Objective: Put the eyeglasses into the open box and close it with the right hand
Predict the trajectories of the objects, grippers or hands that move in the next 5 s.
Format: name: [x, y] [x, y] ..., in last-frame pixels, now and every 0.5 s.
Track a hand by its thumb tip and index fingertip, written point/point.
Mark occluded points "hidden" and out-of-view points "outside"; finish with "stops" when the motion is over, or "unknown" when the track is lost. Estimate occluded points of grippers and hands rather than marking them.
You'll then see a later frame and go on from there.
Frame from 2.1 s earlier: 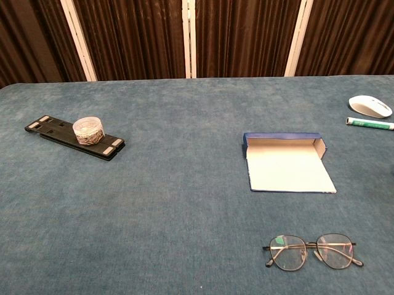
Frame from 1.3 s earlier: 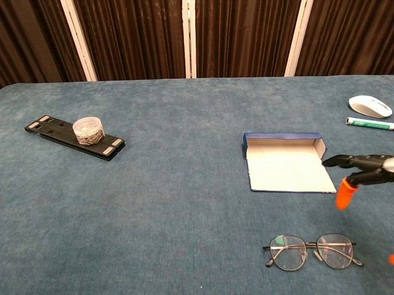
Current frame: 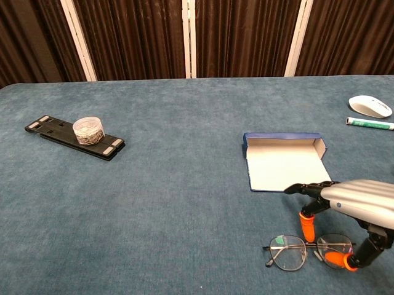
thin-framed eyeglasses: [313, 251] [315, 252] [312, 248] [303, 222] [292, 168] [283, 149] [281, 157] [281, 157] [281, 155] [287, 153] [288, 152]
right robot hand: [326, 256]/[310, 241] [327, 253]/[319, 244] [322, 246]/[318, 241] [313, 216]/[308, 214] [300, 164]/[297, 162] [289, 145]/[288, 143] [289, 146]/[276, 98] [272, 166]/[249, 112] [261, 165]/[239, 113] [267, 157]/[246, 107] [278, 159]/[253, 110]

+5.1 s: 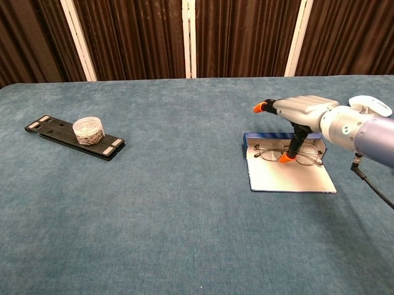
thin-framed eyeglasses: [288, 152] [287, 151] [287, 149] [287, 149] [287, 149] [287, 149] [287, 149] [286, 148] [285, 147] [278, 140] [276, 136]
blue glasses box: [288, 162] [288, 162] [288, 162] [288, 162] [288, 162] [288, 162] [288, 162] [288, 162] [286, 161] [281, 151] [277, 141]
right robot hand: [280, 160]/[254, 111] [283, 152]/[259, 103] [283, 147]/[259, 97] [284, 156]/[254, 107] [300, 177]/[273, 145] [298, 189]/[276, 163] [297, 194]/[275, 169] [295, 194]/[275, 171] [295, 193]/[273, 171] [291, 176]/[276, 165] [286, 161]/[275, 153]

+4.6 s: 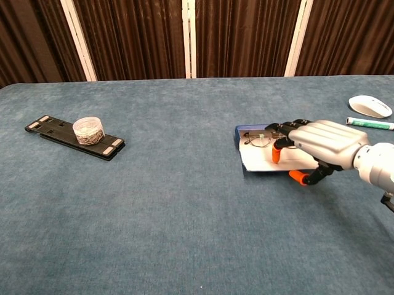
thin-framed eyeglasses: [277, 139] [275, 135] [273, 140] [285, 163] [294, 183] hidden hidden hidden hidden hidden hidden
blue glasses box: [280, 148] [276, 139] [275, 143] [290, 160] [299, 178] [296, 187] [294, 188] stops
right robot hand: [290, 173]/[276, 162] [285, 159]/[274, 151] [285, 154]/[279, 148] [309, 156]/[303, 151] [319, 168]/[310, 163] [308, 176]/[292, 169] [300, 173]/[267, 149] [314, 183]/[259, 133] [328, 207]/[263, 156] [310, 207]/[261, 174] [312, 207]/[260, 171]

